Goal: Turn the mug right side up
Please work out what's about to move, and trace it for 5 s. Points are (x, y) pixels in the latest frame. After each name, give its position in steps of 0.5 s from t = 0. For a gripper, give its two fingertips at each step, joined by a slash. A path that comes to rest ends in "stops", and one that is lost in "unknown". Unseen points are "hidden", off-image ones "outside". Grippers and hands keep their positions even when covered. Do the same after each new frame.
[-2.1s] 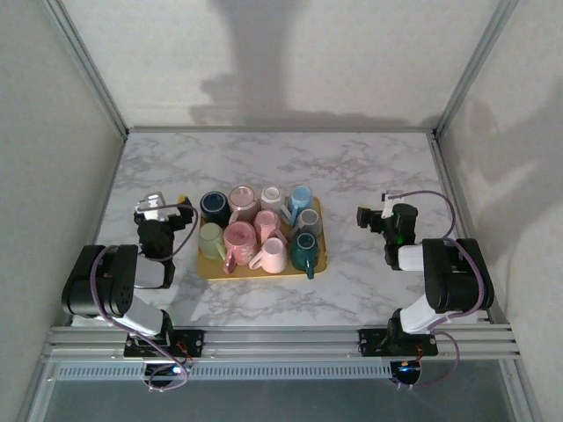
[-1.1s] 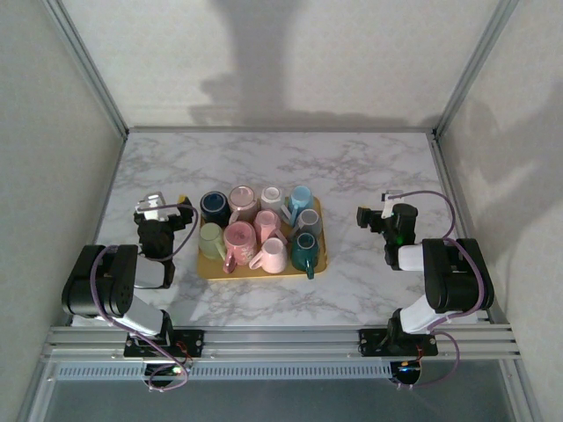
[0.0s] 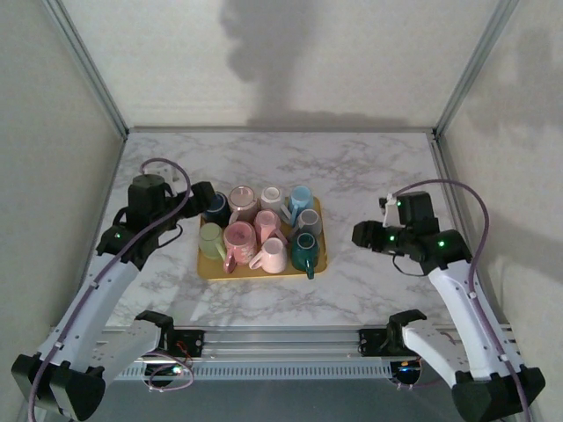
dark green mug: (304, 253) (304, 253) (304, 253) (304, 253) (305, 253) (304, 250) (299, 207) (293, 143) (285, 103) (281, 99) (276, 104)
robot's left gripper: (184, 195)/(209, 187) (207, 218)/(228, 212) (212, 225)/(231, 219) (212, 225)/(232, 218) (212, 226)/(232, 220) (212, 223)/(231, 216) (213, 195)/(228, 186) (226, 175)/(232, 162) (254, 151)/(247, 136) (263, 142)/(256, 131) (265, 144)/(260, 130)
robot's right gripper: (355, 234)/(369, 238) (315, 272)/(332, 271) (305, 265)/(319, 265) (304, 265)/(316, 265) (308, 266)/(314, 265) (310, 268)/(314, 267) (302, 237)/(306, 237) (293, 158)/(295, 159) (283, 115)/(283, 118) (282, 114)/(282, 117) (275, 120)/(275, 123)

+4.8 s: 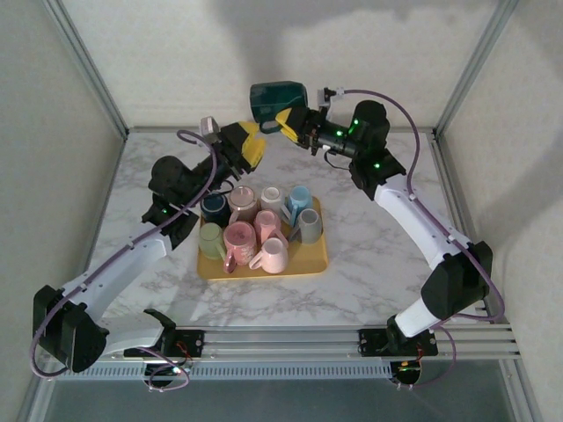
dark green mug: (278, 103) (272, 105) (263, 112) (260, 114) (230, 116) (172, 130) (127, 159) (128, 173) stops
robot's left gripper: (264, 139)/(257, 127) (265, 142)/(260, 129) (261, 134)/(258, 128) (260, 137)/(259, 134) (227, 126)/(228, 124) (178, 144)/(181, 141) (129, 181)/(133, 179) (133, 187)/(136, 185) (133, 184)/(139, 181) (122, 170)/(135, 163) (156, 182)/(172, 176)
robot's right gripper: (278, 119)/(278, 121) (273, 122)/(273, 125) (265, 131)/(265, 133) (266, 127)/(269, 141) (302, 154)/(318, 159) (308, 180)/(329, 180) (297, 179)/(314, 181) (294, 176)/(311, 179) (293, 173)/(310, 176) (303, 175)/(322, 178) (334, 209)/(353, 210)

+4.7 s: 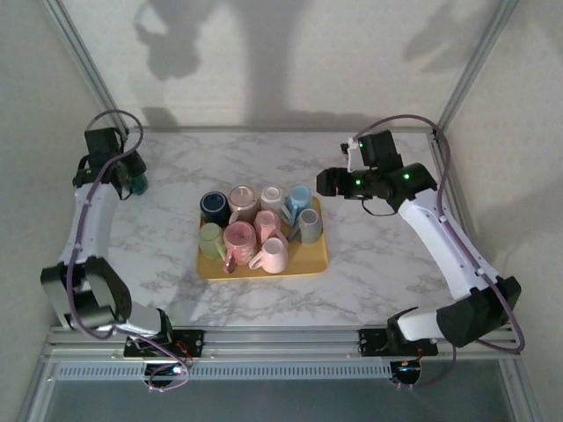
robot's left gripper: (119, 169)/(135, 161) (195, 197)/(209, 195) (200, 199)/(213, 197) stops
robot's right gripper: (319, 185)/(340, 187) (336, 225)/(354, 226) (303, 231)/(326, 240) (296, 220)/(316, 236) (294, 221)/(313, 236) (295, 228)/(315, 236) (294, 233)/(317, 230) (298, 234)/(321, 231) (296, 235)/(310, 237) (301, 239)/(310, 241) (304, 239)/(311, 239)

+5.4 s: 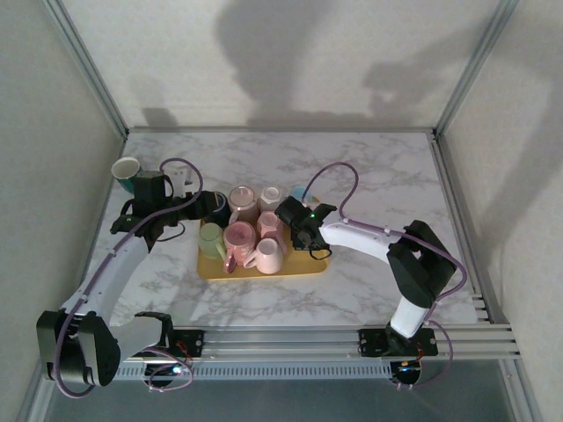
gray mug: (307, 229) (310, 225) (306, 194) (303, 146) (303, 114) (302, 115) (302, 118) (303, 120) (299, 124) (264, 131) (190, 139)
robot's left gripper: (203, 199)/(216, 198) (204, 199)/(216, 196) (213, 183)/(222, 179) (239, 175)/(238, 170) (277, 168)/(271, 161) (288, 143)/(281, 137) (292, 155)/(289, 144) (299, 151)/(296, 144) (300, 147)/(300, 146) (254, 143)/(256, 142) (183, 152)/(185, 151)
robot's right gripper: (306, 241)/(312, 241) (309, 239)/(314, 239) (307, 215)/(311, 215) (304, 162)/(307, 163) (303, 130)/(304, 131) (300, 134)/(301, 136) (301, 134)/(302, 136) (300, 142)/(301, 143) (301, 141)/(304, 146) (321, 165)/(338, 166) (319, 183)/(337, 184)

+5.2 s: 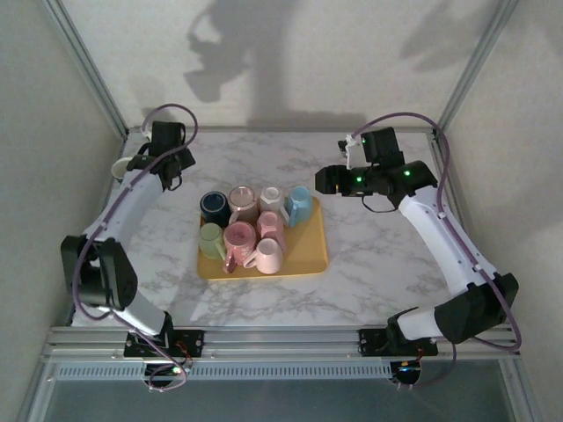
gray mug: (161, 142) (163, 150) (168, 154) (170, 158) stops
robot's left gripper: (174, 157)/(177, 156) (172, 161)/(174, 160) (173, 165)/(175, 164) (173, 169)/(176, 168) (166, 176)/(181, 170) (180, 186)/(195, 180) (198, 208)/(211, 204) (202, 209)/(214, 206) (210, 212)/(220, 209) (216, 213)/(225, 210) (222, 214)/(231, 212)
robot's right gripper: (317, 184)/(334, 185) (310, 184)/(326, 186) (308, 180)/(325, 182) (308, 180)/(325, 182) (313, 180)/(331, 182) (325, 207)/(343, 209) (307, 223)/(324, 224) (288, 209)/(306, 213) (289, 209)/(303, 212) (298, 212)/(307, 213) (299, 214)/(306, 214)

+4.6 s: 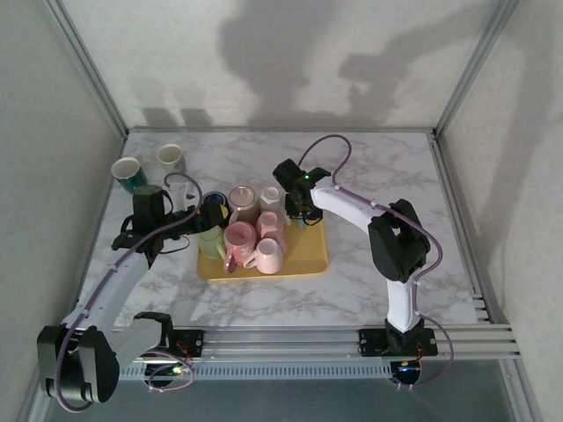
light blue mug: (301, 205) (301, 204) (304, 203) (301, 180) (290, 154) (281, 140) (279, 138) (278, 140) (277, 141) (252, 140) (220, 139)
robot's left gripper: (217, 214)/(226, 211) (222, 215)/(231, 212) (226, 211)/(235, 208) (245, 200)/(253, 196) (253, 180)/(255, 175) (262, 178)/(264, 174) (264, 171)/(263, 168) (266, 165)/(265, 164) (268, 167)/(268, 167) (254, 148)/(255, 148) (221, 147)/(223, 147)
robot's right gripper: (299, 214)/(307, 214) (300, 215)/(306, 215) (304, 218)/(308, 217) (305, 195)/(309, 195) (291, 174)/(294, 174) (282, 158)/(284, 158) (275, 160)/(277, 161) (273, 159)/(274, 160) (282, 159)/(293, 163) (312, 181)/(332, 179) (309, 191)/(328, 187)

